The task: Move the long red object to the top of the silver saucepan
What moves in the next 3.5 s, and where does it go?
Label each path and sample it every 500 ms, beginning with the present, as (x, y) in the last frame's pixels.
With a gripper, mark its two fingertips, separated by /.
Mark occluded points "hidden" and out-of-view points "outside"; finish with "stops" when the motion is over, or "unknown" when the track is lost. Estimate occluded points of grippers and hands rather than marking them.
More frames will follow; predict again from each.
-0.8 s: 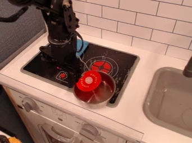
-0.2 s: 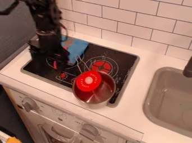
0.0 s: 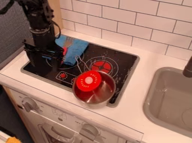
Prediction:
fork with red handle: (63, 52) (63, 52) (63, 52) (60, 50) (52, 41) (76, 36) (92, 46) (108, 55)
black robot gripper: (34, 66)/(55, 70) (38, 68)/(58, 71) (44, 68)/(60, 69) (49, 63)/(60, 65) (41, 56)/(52, 58) (65, 50)/(77, 53) (80, 58)/(93, 62) (95, 66)/(108, 72)

